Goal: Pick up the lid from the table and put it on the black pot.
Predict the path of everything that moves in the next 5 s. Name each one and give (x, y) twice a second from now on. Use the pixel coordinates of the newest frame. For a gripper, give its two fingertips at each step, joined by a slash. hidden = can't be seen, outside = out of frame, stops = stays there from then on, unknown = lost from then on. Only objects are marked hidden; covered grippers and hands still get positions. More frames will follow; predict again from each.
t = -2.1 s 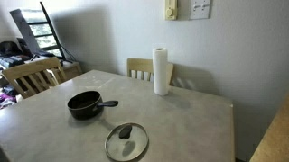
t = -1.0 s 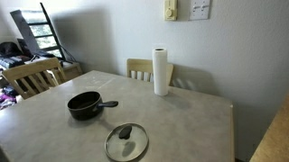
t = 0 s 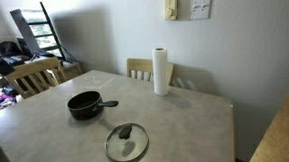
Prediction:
gripper: (8, 70)/outside (55, 87)/(46, 80) (62, 94)/(53, 86) (83, 122)/(73, 109) (94, 132)/(82, 117) (115, 128)/(100, 116) (123, 124)/(109, 114) (138, 123)/(118, 118) (140, 126)/(119, 122) (138, 138)/(118, 132) (136, 133)/(118, 127)

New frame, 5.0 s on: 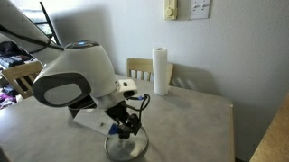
glass lid with black knob: (126, 141) (127, 142) (131, 141) (135, 128) (130, 105) (120, 94) (119, 94) (122, 91) (128, 92) stops
gripper: (136, 133)/(118, 127) (138, 136)/(127, 132) (139, 134)/(132, 131) (143, 119)/(136, 118) (136, 91)/(128, 92) (125, 83)/(119, 84) (124, 85)/(118, 86) (127, 82)/(121, 83) (131, 82)/(124, 84) (136, 83)/(129, 85) (136, 83)/(129, 84)

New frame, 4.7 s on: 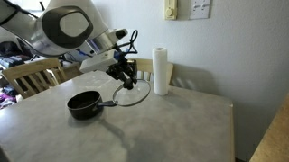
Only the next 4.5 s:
glass lid with black knob: (131, 93) (128, 90) (121, 86) (107, 83) (98, 85) (89, 88) (85, 92) (82, 96) (84, 98) (84, 98)
gripper: (136, 83)/(129, 85) (135, 83)/(129, 85) (126, 76)/(119, 78) (112, 74)/(106, 75) (100, 74)/(94, 75) (95, 80)/(89, 81) (89, 86)/(84, 86) (88, 89)/(83, 89) (89, 92)/(84, 92) (93, 90)/(83, 91)

